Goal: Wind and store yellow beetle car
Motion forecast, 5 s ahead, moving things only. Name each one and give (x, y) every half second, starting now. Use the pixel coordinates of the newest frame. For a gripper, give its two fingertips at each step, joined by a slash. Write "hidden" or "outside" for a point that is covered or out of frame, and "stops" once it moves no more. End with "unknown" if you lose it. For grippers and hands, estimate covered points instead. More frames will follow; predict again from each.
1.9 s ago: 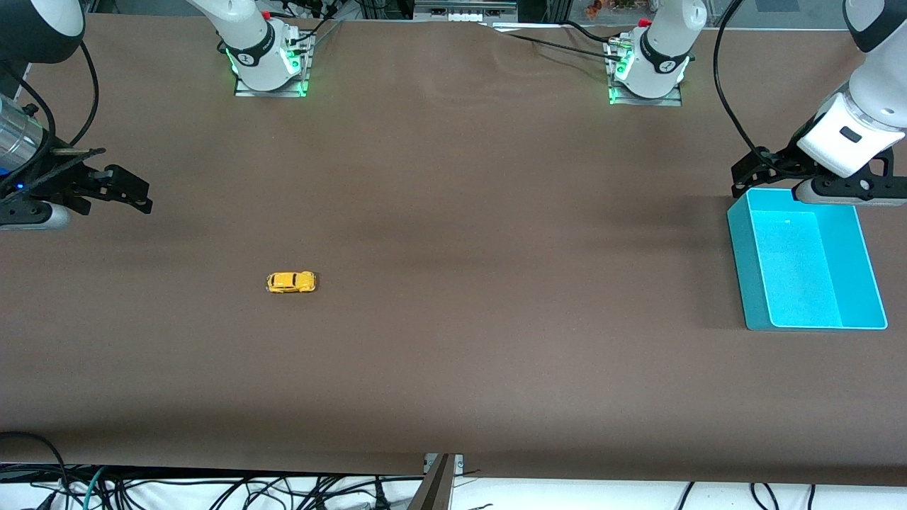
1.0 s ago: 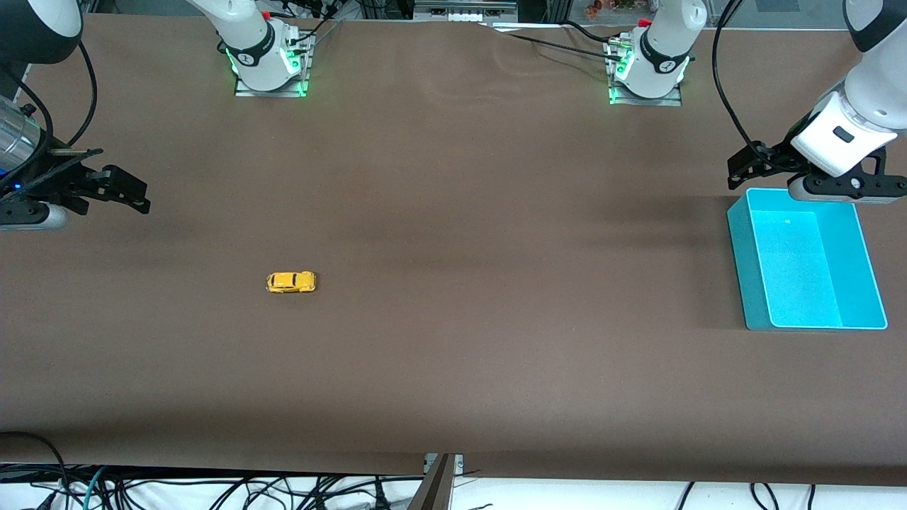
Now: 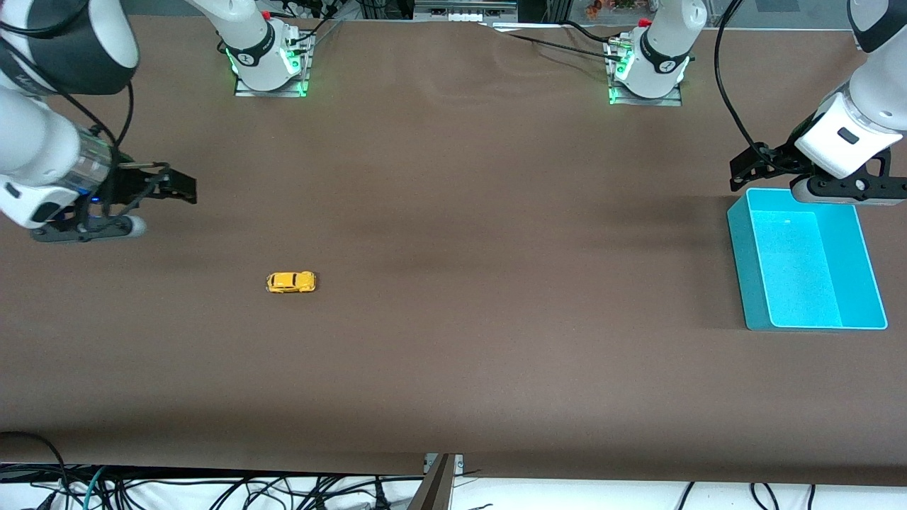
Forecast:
yellow beetle toy car: (292, 282) (292, 282) (292, 282) (292, 282) (292, 282) (292, 282) (291, 282) (291, 282) (279, 282) (265, 282) (244, 283)
robot's right gripper: (140, 202)/(192, 198) (193, 238)/(236, 212) (237, 281)/(259, 244) (264, 287)/(277, 250) (283, 291)/(291, 256) (284, 295)/(289, 259) (284, 290)/(286, 268) (284, 288)/(286, 272) (273, 289)/(275, 273) (256, 290)/(259, 274) (235, 291)/(238, 275)

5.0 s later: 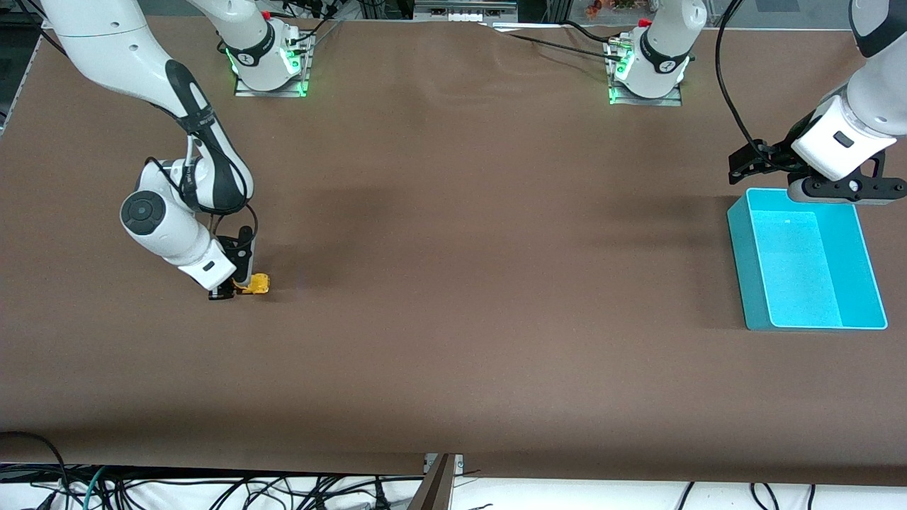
yellow beetle toy car: (245, 283) (231, 283) (279, 282) (374, 280) (516, 278) (627, 276) (699, 275) (709, 275) stops
robot's left gripper: (733, 178)/(787, 180) (733, 177)/(786, 179) (733, 177)/(787, 178) (735, 177)/(788, 178) (734, 177)/(788, 179) (731, 180)/(784, 181) (731, 180)/(784, 181) (717, 186)/(768, 190) (703, 202)/(747, 222) (693, 232)/(719, 266) (697, 249)/(704, 289)
robot's right gripper: (237, 291)/(239, 275) (222, 291)/(224, 275) (227, 298)/(230, 269) (223, 314)/(230, 275) (211, 314)/(233, 274) (179, 294)/(220, 265) (122, 280)/(173, 255) (82, 278)/(136, 256) (40, 263)/(103, 244) (58, 220)/(116, 213) (70, 206)/(125, 204)

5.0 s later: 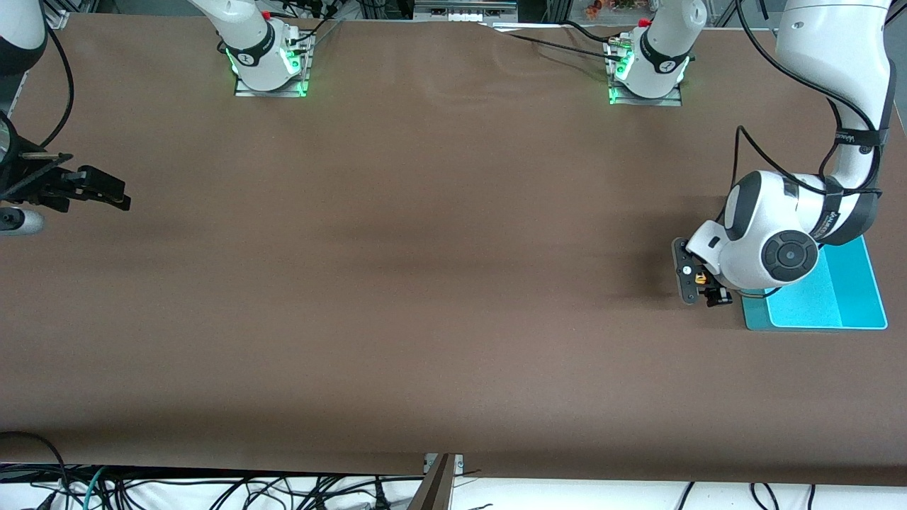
yellow beetle toy car: (709, 275) (709, 275) (710, 276) (709, 276) (707, 274) (719, 266) (783, 252) (807, 250) (792, 257) (785, 259) (784, 259)
robot's left gripper: (698, 250)/(705, 290) (709, 258)/(714, 295) (708, 261)/(714, 297) (711, 271)/(715, 292) (709, 272)/(712, 289) (712, 257)/(714, 276) (791, 239)/(793, 260) (815, 246)/(816, 264) (791, 247)/(792, 267) (801, 236)/(803, 274) (806, 217)/(805, 261)

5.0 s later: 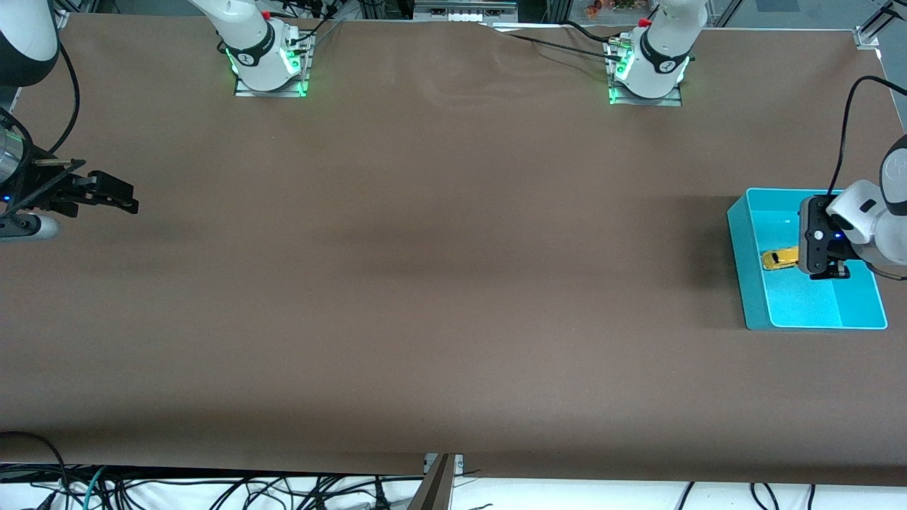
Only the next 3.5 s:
robot's left gripper: (804, 216)/(803, 261) (767, 192)/(779, 240) (728, 178)/(756, 222) (715, 166)/(758, 202) (708, 184)/(763, 195) (704, 194)/(758, 194) (716, 193)/(767, 190) unknown

